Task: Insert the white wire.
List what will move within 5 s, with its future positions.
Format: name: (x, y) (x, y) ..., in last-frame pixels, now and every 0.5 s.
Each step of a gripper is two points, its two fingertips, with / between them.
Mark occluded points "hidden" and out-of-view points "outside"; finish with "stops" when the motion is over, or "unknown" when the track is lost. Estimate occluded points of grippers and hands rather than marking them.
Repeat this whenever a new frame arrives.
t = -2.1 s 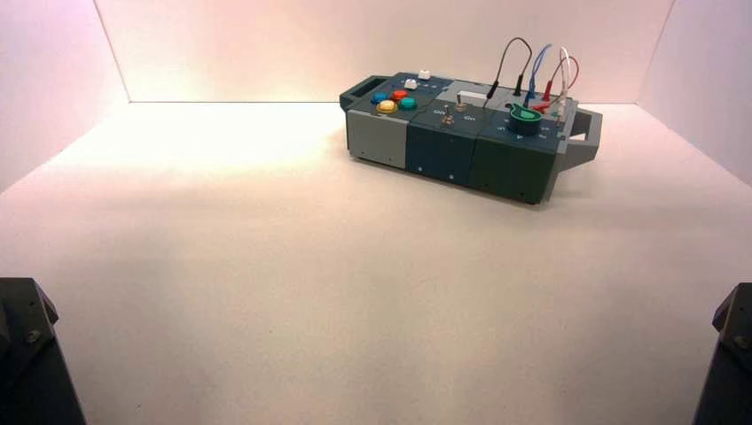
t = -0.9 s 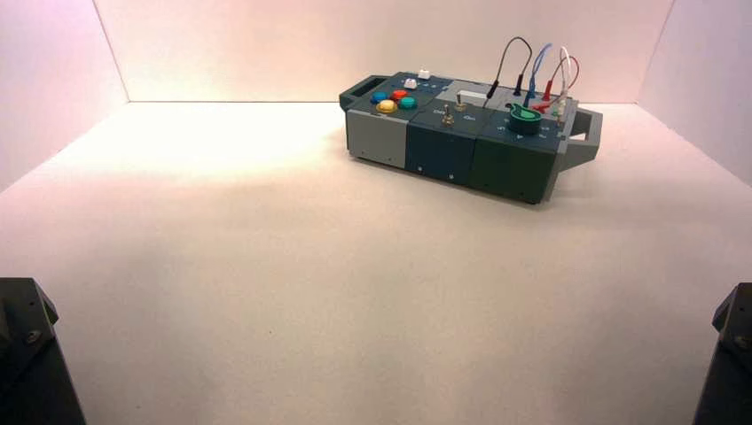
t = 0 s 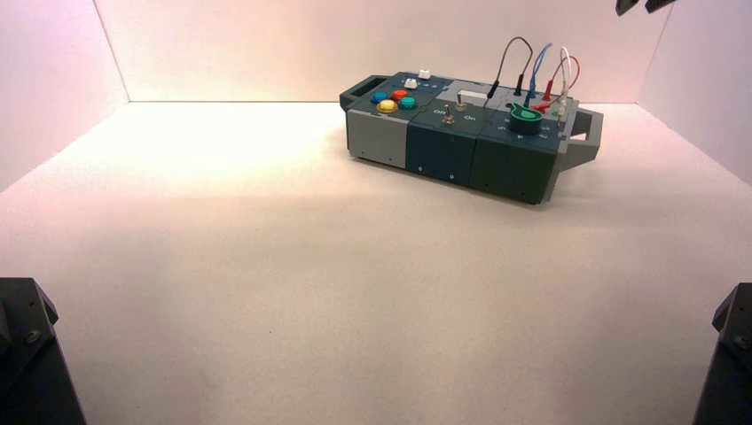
robot's right gripper: outside (596, 40)/(658, 37) (580, 74)/(632, 70) (559, 82)/(608, 78) (548, 91)/(595, 86) (547, 98)/(593, 93) (551, 104)/(580, 101) (564, 100)/(567, 100) (562, 89)/(565, 88) (563, 78)/(566, 77) (562, 85)/(565, 85)

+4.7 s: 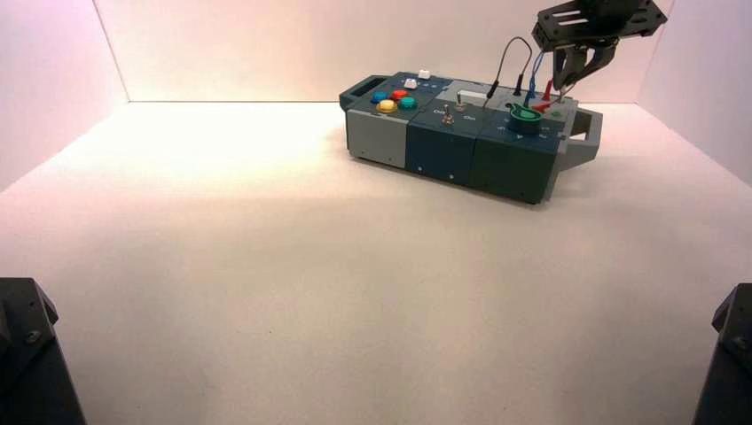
robot's right gripper: (562, 78)/(566, 77) (561, 86)/(564, 86) (560, 88)/(563, 88) (560, 89)/(563, 89) (557, 102)/(560, 102) (555, 105)/(565, 103) (553, 93)/(594, 84) (574, 72)/(620, 63) (558, 79)/(601, 71) (556, 85)/(585, 80) (558, 87)/(582, 82)

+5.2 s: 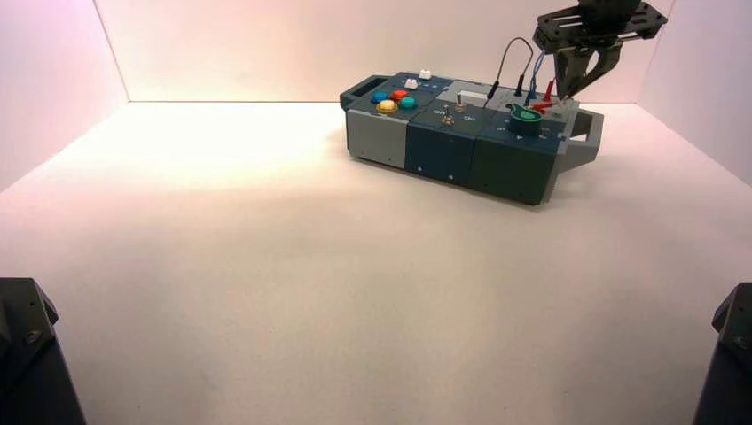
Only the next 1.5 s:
robot's right gripper: (564, 88)/(575, 86) (567, 90)/(567, 90) (552, 99)/(582, 93) (563, 78)/(604, 71)

